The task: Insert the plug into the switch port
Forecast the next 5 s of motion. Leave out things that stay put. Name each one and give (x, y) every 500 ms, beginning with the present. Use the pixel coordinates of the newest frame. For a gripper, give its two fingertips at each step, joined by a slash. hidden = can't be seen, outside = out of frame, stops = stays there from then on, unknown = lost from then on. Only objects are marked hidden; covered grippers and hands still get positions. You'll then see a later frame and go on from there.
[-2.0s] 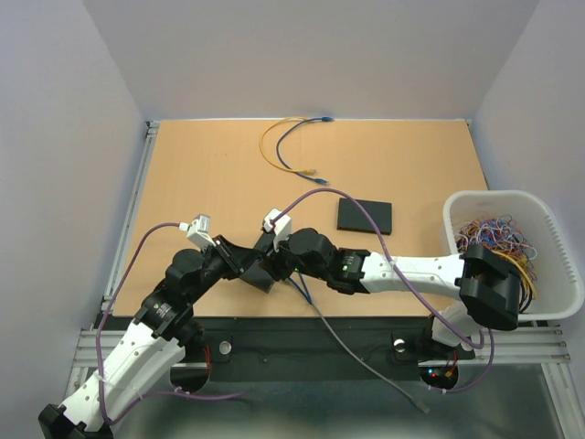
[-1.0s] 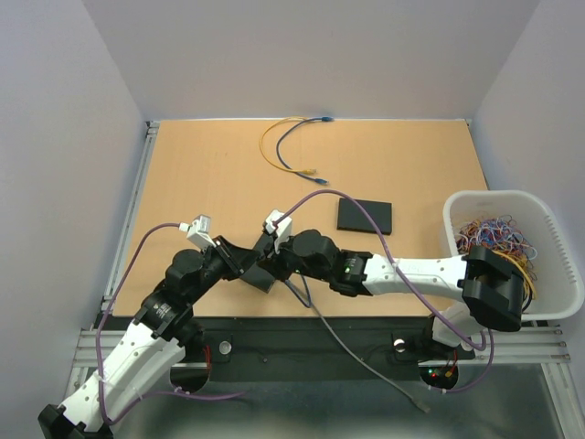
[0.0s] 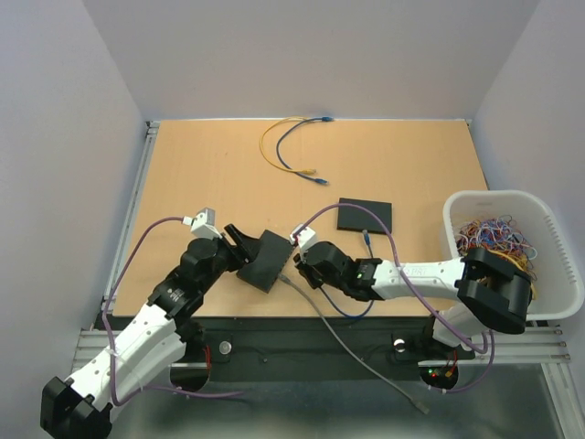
robot's left gripper: (245, 248)/(261, 241) (245, 238)/(260, 232) (253, 245)/(266, 240) (253, 243)/(266, 237) (253, 243)/(266, 238) (253, 243)/(265, 238) (253, 242)/(264, 237) (257, 241)/(269, 238) (263, 244)/(276, 241) (269, 241)/(282, 240) (277, 241)/(291, 241)
robot's right gripper: (300, 270)/(302, 268) (294, 270)/(297, 268) (291, 267)/(293, 264) (288, 267)/(291, 264) (289, 266)/(291, 264) (289, 261)/(292, 259) (286, 264)/(288, 262) (288, 266)/(289, 263) (294, 265)/(296, 263) (295, 268)/(296, 265) (297, 273)/(299, 271)

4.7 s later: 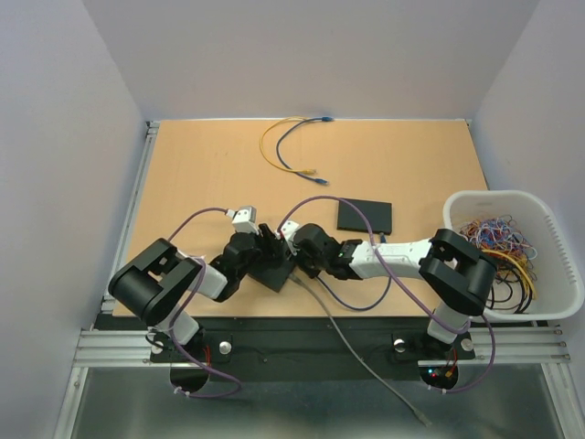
black network switch: (271, 262) (267, 263) (262, 264) (249, 253) (207, 197) (186, 164) (183, 158) stops
gray ethernet cable: (351, 350) (348, 351) (344, 352) (326, 339) (254, 278) (218, 248) (214, 244) stops
blue ethernet cable: (353, 288) (349, 292) (346, 295) (330, 291) (266, 258) (233, 236) (229, 230) stops
yellow ethernet cable: (276, 146) (276, 146) (276, 146) (276, 146) (276, 146) (276, 146) (276, 146) (278, 145) (293, 146) (308, 151) (311, 151)
blue ethernet cable: (292, 151) (292, 151) (292, 151) (292, 151) (292, 151) (292, 151) (292, 151) (293, 152) (304, 159) (318, 165) (318, 166)
robot's left gripper: (272, 240)/(284, 239) (278, 240)/(298, 240) (270, 237)/(293, 235) (250, 211)/(276, 204) (198, 199)/(229, 190) (196, 214)/(227, 206) (203, 212)/(234, 207) (208, 212)/(239, 209) stops
robot's right gripper: (295, 269)/(297, 266) (295, 277)/(297, 275) (285, 278)/(287, 275) (276, 270)/(278, 268) (227, 214)/(231, 213) (247, 170)/(273, 165) (277, 159)/(301, 154) (270, 176)/(288, 169) (283, 173)/(283, 173) (280, 181)/(303, 172) (296, 190)/(302, 188)

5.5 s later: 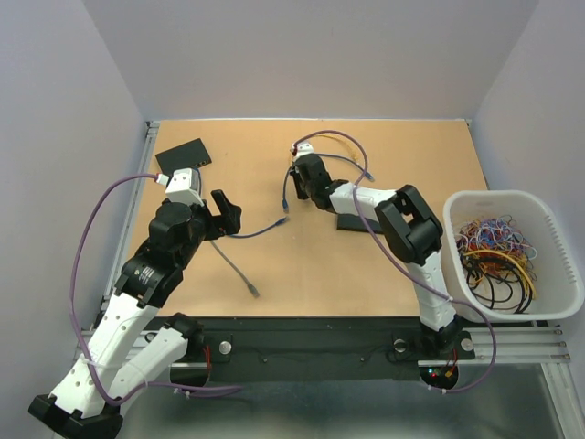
yellow ethernet cable: (316, 150) (316, 140) (306, 195) (304, 233) (298, 242) (297, 244) (297, 244) (284, 247) (264, 257) (243, 277) (245, 269)
robot's left gripper: (208, 212)/(239, 208) (208, 212)/(239, 208) (208, 212)/(239, 208) (207, 212)/(238, 208) (222, 227)/(246, 222) (252, 260)/(277, 256) (258, 253)/(282, 250) (259, 246)/(283, 244) (263, 210)/(288, 217) (265, 225)/(284, 237) (272, 245)/(278, 250)
robot's right gripper: (300, 186)/(303, 185) (297, 155)/(300, 153) (290, 247)/(294, 245) (280, 288)/(304, 273) (289, 251)/(317, 240) (314, 244)/(342, 237) (327, 254)/(348, 249) (335, 250)/(335, 250) (299, 251)/(299, 251) (297, 245)/(298, 244) (297, 242)/(297, 241)

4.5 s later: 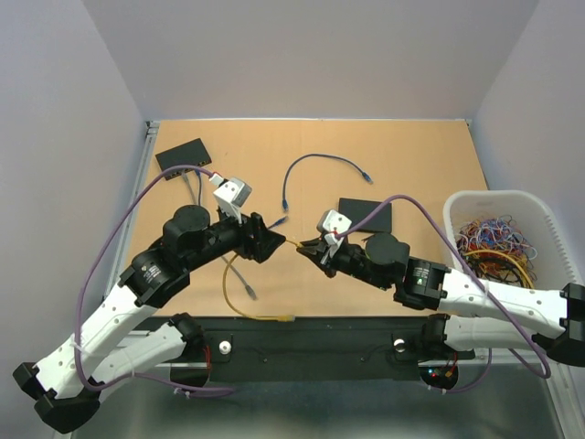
yellow ethernet cable: (243, 277) (245, 269) (245, 252) (242, 245) (239, 241) (240, 243) (257, 235) (287, 229) (289, 243) (287, 255) (286, 270)
robot's left gripper: (265, 225)/(284, 237) (272, 245)/(278, 250) (263, 230)/(263, 230) (256, 210)/(256, 210) (252, 211)/(252, 211) (252, 211)/(252, 211) (254, 214)/(265, 222) (263, 209)/(276, 221) (282, 228)/(290, 238) (289, 236)/(292, 252) (292, 245)/(293, 258)
robot's right gripper: (297, 245)/(298, 244) (297, 242)/(297, 241) (326, 200)/(356, 191) (277, 202)/(297, 207) (266, 175)/(280, 187) (257, 184)/(262, 191) (259, 182)/(260, 183) (276, 202)/(276, 201) (288, 211)/(287, 209) (281, 233)/(280, 232) (273, 234)/(272, 233)

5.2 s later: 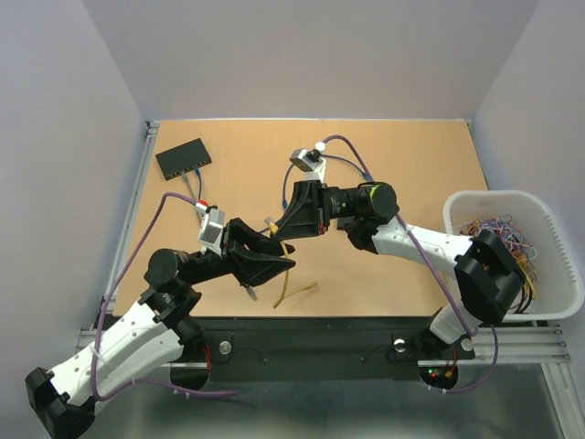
yellow ethernet cable: (286, 276) (284, 262) (278, 260) (272, 257) (270, 256) (273, 254) (282, 252) (322, 235) (351, 218) (375, 201) (357, 209)
robot's left gripper: (295, 248)/(295, 260) (297, 252)/(297, 252) (286, 235)/(286, 235) (284, 232)/(284, 232) (283, 232)/(283, 232) (283, 232)/(283, 232) (283, 232)/(285, 233) (277, 228)/(290, 237) (280, 224)/(293, 230) (288, 225)/(301, 228) (301, 231)/(314, 232)
robot's right gripper: (272, 234)/(271, 234) (277, 237)/(271, 236) (292, 226)/(280, 211) (275, 208)/(280, 199) (267, 216)/(272, 208) (265, 215)/(267, 212) (270, 214)/(271, 212) (359, 183)/(362, 182) (398, 174)/(402, 175) (407, 205)/(409, 206) (396, 218)/(399, 218)

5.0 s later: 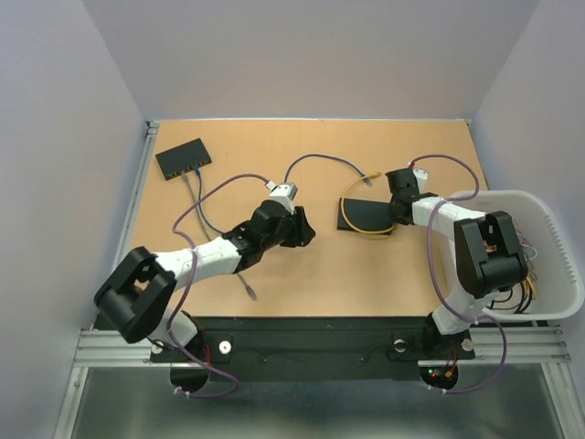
yellow ethernet cable: (356, 209) (355, 209) (345, 212) (308, 225) (351, 188) (383, 191) (378, 225) (370, 260) (367, 276) stops
blue ethernet cable: (319, 166) (319, 166) (310, 167) (267, 163) (260, 161) stops
black network switch: (365, 216) (361, 215) (348, 217) (311, 231) (311, 231) (311, 231) (311, 231) (311, 231) (311, 233) (310, 237) (310, 240)
robot's left gripper: (302, 231)/(314, 232) (317, 223)/(326, 223) (317, 226)/(323, 226) (291, 259)/(298, 258) (278, 252)/(285, 251) (270, 248)/(278, 247) (268, 234)/(276, 233) (275, 225)/(282, 224) (281, 224)/(287, 223) (280, 237)/(285, 236) (274, 230)/(280, 229)
robot's right gripper: (396, 218)/(399, 218) (390, 214)/(392, 215) (374, 210)/(377, 211) (336, 214)/(339, 214) (356, 160)/(360, 160) (415, 137)/(419, 137) (349, 217)/(351, 216) (336, 251)/(339, 249) (327, 268)/(329, 267) (326, 268)/(329, 267) (321, 270)/(324, 269)

